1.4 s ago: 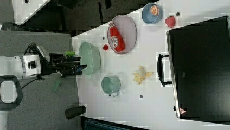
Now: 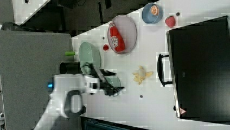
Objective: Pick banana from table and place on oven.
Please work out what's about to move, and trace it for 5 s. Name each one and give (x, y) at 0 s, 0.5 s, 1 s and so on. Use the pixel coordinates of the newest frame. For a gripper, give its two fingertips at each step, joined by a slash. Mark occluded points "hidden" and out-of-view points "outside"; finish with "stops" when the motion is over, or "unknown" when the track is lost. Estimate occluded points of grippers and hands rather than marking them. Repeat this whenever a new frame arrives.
peeled yellow toy banana: (142, 75) (142, 75) (141, 74) (137, 73) (113, 70) (89, 67) (108, 69) (144, 71) (180, 73) (199, 77) (199, 78)
black two-finger robot gripper: (116, 74)/(124, 88) (135, 73)/(142, 85) (137, 73)/(143, 81) (133, 73)/(138, 77) (109, 70)/(115, 75) (85, 67)/(92, 72) (103, 68)/(111, 75) (137, 71)/(145, 79) (172, 73)/(180, 82) (187, 75)/(197, 90) (148, 71)/(157, 85)

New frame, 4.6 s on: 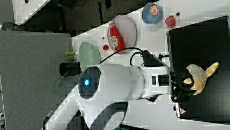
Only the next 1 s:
black two-finger robot gripper: (187, 75)/(197, 91) (142, 70)/(151, 84) (98, 66)/(106, 76)

